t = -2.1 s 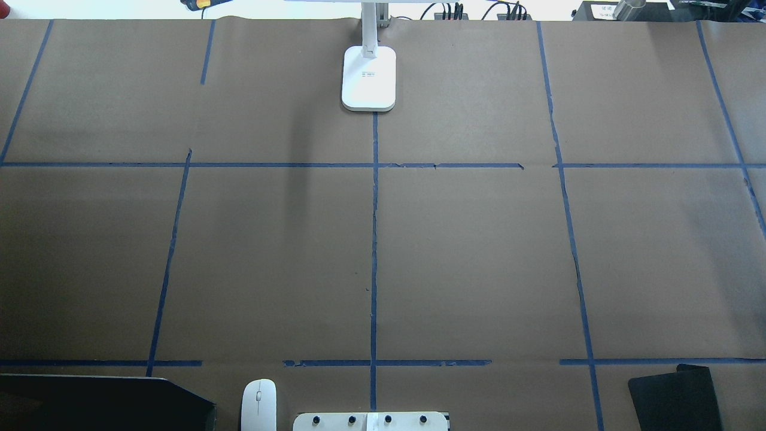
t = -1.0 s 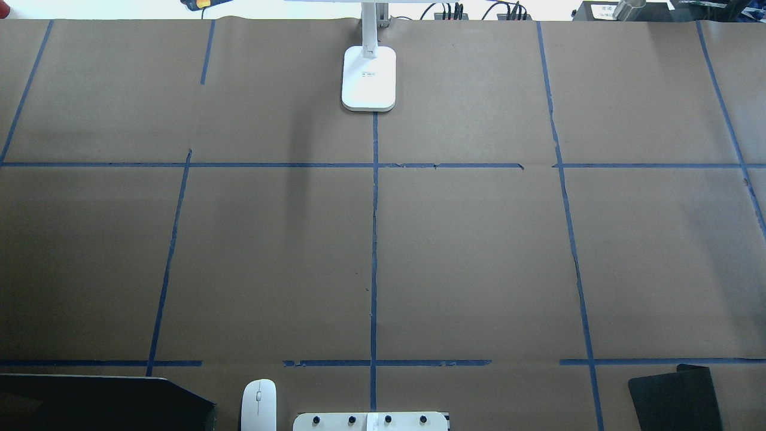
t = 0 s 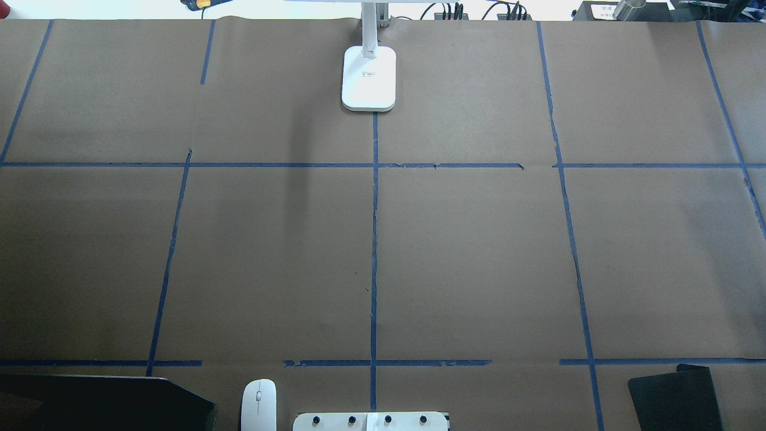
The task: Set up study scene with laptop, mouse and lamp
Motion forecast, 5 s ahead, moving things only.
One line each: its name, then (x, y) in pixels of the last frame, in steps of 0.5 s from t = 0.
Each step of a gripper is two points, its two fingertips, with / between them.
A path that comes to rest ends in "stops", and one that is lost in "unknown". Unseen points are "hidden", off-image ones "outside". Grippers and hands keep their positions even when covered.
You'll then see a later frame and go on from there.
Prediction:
grey laptop: (105, 406) (105, 406) (105, 406) (105, 406) (105, 406) (110, 404) (115, 403) (118, 398) (111, 372) (149, 318) (206, 253)
robot's left gripper: outside outside/(11, 211) (50, 241)/(50, 294) (85, 311)/(72, 372) (86, 352)/(70, 414) (87, 371)/(73, 422) (88, 394)/(87, 399) (83, 371)/(81, 376) (74, 310)/(72, 315) (122, 237)/(120, 240) (191, 160)/(190, 163)

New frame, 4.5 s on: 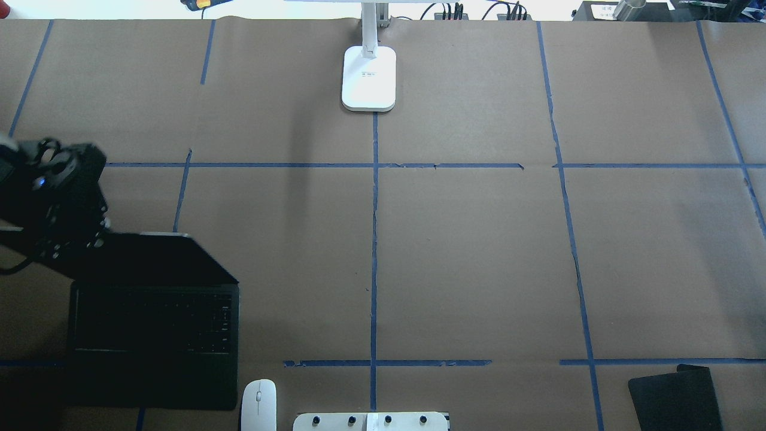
grey laptop: (146, 322) (202, 257) (258, 192) (297, 163) (320, 159) stops
robot's left gripper: (118, 242)/(117, 245) (187, 165)/(186, 168) (251, 103)/(251, 106) (303, 86)/(303, 89) (333, 90)/(333, 93) (332, 88)/(333, 103) (311, 74)/(310, 119) (251, 69)/(253, 118) (162, 101)/(172, 145) (62, 134)/(99, 165) outside/(27, 187)

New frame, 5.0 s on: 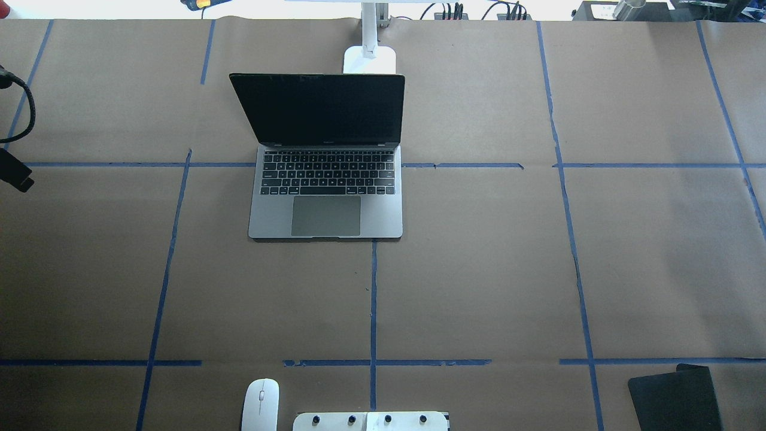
dark mouse pad: (676, 402) (676, 402) (676, 402) (676, 402) (676, 402) (676, 402) (675, 402) (667, 398) (658, 395) (641, 375) (611, 331)
robot's left gripper: outside/(28, 187) outside/(9, 197) outside/(3, 199) outside/(2, 198) outside/(2, 198) outside/(2, 198) outside outside stops
robot's right gripper: outside outside (746, 311)/outside (728, 332)/outside (690, 352)/(734, 354) (678, 376)/(722, 377) (690, 380)/(729, 382) (690, 383)/(703, 383) (692, 378)/(693, 378) (664, 339)/(664, 340) (636, 293)/(636, 293)

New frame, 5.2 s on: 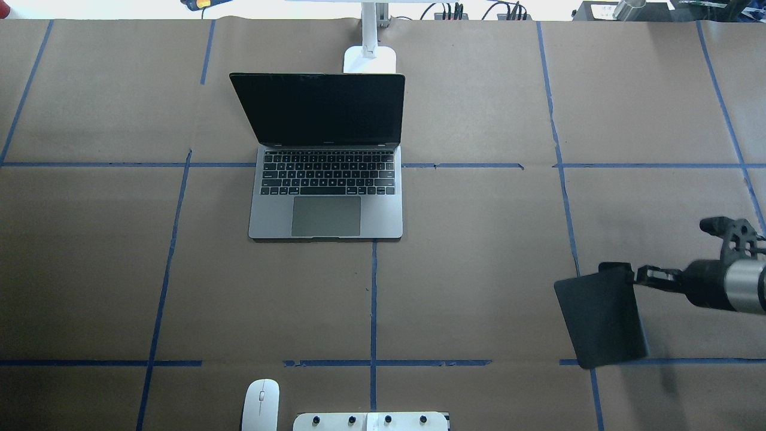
dark mouse pad: (601, 316) (551, 270) (502, 225) (463, 188) (456, 181) stops
robot's left gripper: outside outside outside outside outside outside (6, 203)/(54, 226) (77, 239)/(126, 256) (147, 295)/(198, 307) (202, 378)/(253, 387) (228, 402)/(279, 408)
robot's right gripper: (625, 278)/(626, 278) (576, 219)/(576, 220) (513, 171)/(513, 171) (476, 146)/(477, 146) (482, 148)/(484, 149) (497, 144)/(532, 152) (584, 149)/(624, 148) (690, 157)/(730, 149) outside outside outside

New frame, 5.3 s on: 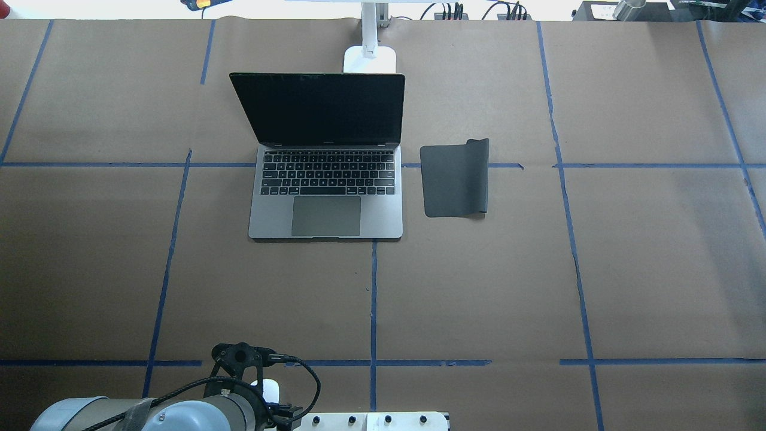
white computer mouse: (261, 407) (261, 407) (261, 407) (261, 407) (264, 406) (268, 391) (291, 342) (337, 281) (394, 226) (450, 188) (470, 174)
robot's left gripper: (237, 403)/(287, 409) (239, 405)/(289, 411) (238, 408)/(287, 413) (242, 408)/(284, 413) (248, 410)/(281, 414) (251, 391)/(284, 394) (272, 339)/(305, 341) (318, 277)/(350, 278) (378, 220)/(409, 219) (439, 187)/(468, 185) (461, 178)/(489, 174)

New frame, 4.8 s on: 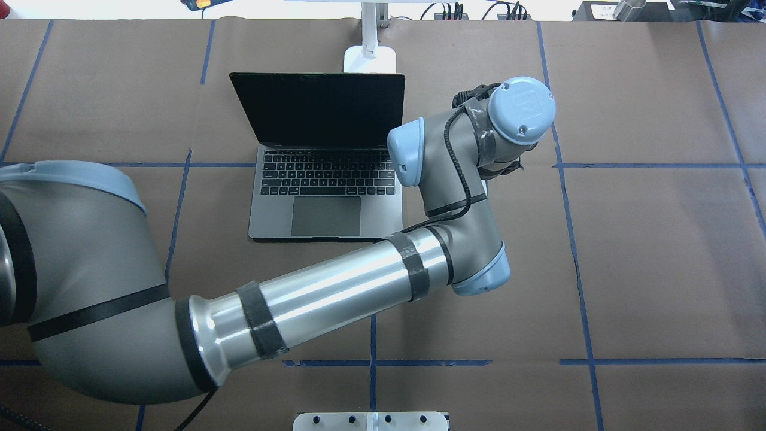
white computer mouse: (470, 174) hidden hidden hidden (476, 193) stops
robot's left gripper: (453, 179)/(482, 177) (465, 181)/(493, 177) (466, 194)/(497, 190) (472, 191)/(514, 186) (465, 184)/(510, 182) (398, 191)/(445, 195) (297, 188)/(343, 200) (178, 154)/(220, 175) (31, 133)/(70, 155) outside outside

